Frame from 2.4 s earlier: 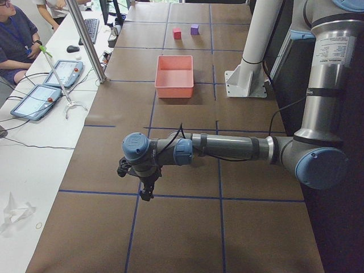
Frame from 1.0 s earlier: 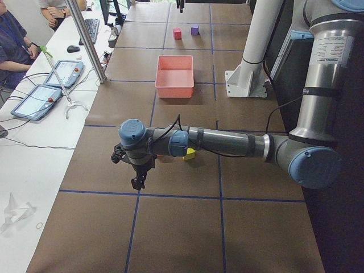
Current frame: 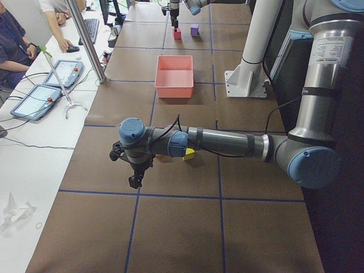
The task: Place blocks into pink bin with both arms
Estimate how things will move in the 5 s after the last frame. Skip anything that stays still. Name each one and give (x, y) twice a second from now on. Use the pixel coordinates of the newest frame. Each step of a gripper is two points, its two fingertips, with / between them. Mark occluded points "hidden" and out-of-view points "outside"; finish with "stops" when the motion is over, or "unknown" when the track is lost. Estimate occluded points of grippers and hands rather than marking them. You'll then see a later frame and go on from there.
red block: (177, 34) (177, 33) (176, 32) (177, 35) (177, 40) (180, 62) (180, 76) stops
robot's left gripper: (141, 185)/(151, 167) (141, 185)/(151, 167) (140, 185)/(151, 167) (138, 182)/(149, 164) (134, 178)/(146, 161) (136, 172)/(148, 156) (144, 157)/(151, 142) (152, 153)/(155, 138) (158, 153)/(158, 139) (162, 154)/(162, 140) (160, 151)/(161, 140)
robot's right gripper: (177, 31)/(174, 26) (179, 34)/(176, 29) (179, 35)/(177, 31) (177, 30)/(175, 26) (177, 41)/(178, 37) (181, 59)/(183, 55) (183, 62)/(185, 55) (177, 49)/(178, 41) (172, 38)/(172, 31) (172, 34)/(171, 28) (172, 34)/(171, 27)

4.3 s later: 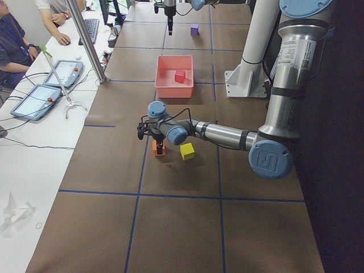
orange block: (159, 148) (158, 146) (158, 137) (159, 110) (160, 84) (166, 83) (173, 85) stops
robot's left gripper: (161, 153)/(161, 139) (161, 153)/(162, 140) (159, 147)/(160, 138) (153, 121)/(154, 113) (159, 88)/(158, 81) (170, 78)/(169, 70) (172, 77)/(171, 67) stops
robot's right gripper: (172, 35)/(171, 28) (172, 34)/(171, 27) (172, 33)/(171, 26) (175, 26)/(173, 20) (180, 18)/(176, 12) (191, 16)/(187, 11) (192, 17)/(191, 12) (192, 25)/(192, 20) (194, 28)/(195, 23) (197, 30)/(197, 24) (197, 32)/(197, 27)

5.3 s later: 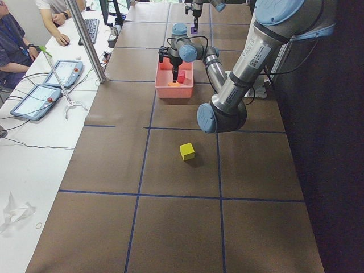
purple block: (195, 30) (188, 32) (181, 34) (179, 51) (178, 66) (178, 68) stops
yellow block: (187, 151) (187, 151) (187, 151) (187, 151) (187, 151) (187, 151) (187, 151) (187, 151) (187, 151) (188, 147) (185, 135)
robot's left gripper: (174, 82)/(174, 72) (172, 93)/(176, 83) (172, 115)/(178, 104) (178, 136)/(184, 124) (182, 153)/(184, 139) (184, 159)/(182, 144) (188, 154)/(184, 140) (190, 156)/(185, 143) (191, 157)/(187, 144) (193, 152)/(191, 143) (190, 140)/(188, 131)
robot's right gripper: (196, 31)/(196, 28) (191, 32)/(191, 28) (182, 36)/(183, 32) (179, 45)/(181, 41) (178, 52)/(181, 45) (177, 52)/(180, 44) (178, 50)/(180, 43) (178, 50)/(180, 42) (179, 49)/(181, 41) (179, 49)/(181, 41) (180, 44)/(181, 37)

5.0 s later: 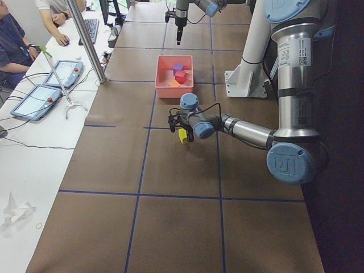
yellow block: (185, 135) (178, 113) (171, 92) (164, 70) (167, 75) stops
robot's left gripper: (190, 140)/(188, 132) (178, 110)/(177, 102) (170, 78)/(169, 72) (167, 67)/(165, 60) (169, 75)/(169, 65) (157, 98)/(162, 88) (142, 139)/(151, 125) (158, 180)/(166, 162) (160, 208)/(168, 189) (160, 198)/(166, 179) (151, 189)/(156, 170)
robot's right gripper: (180, 44)/(181, 37) (177, 32)/(176, 25) (177, 14)/(174, 8) (182, 2)/outside outside outside stops

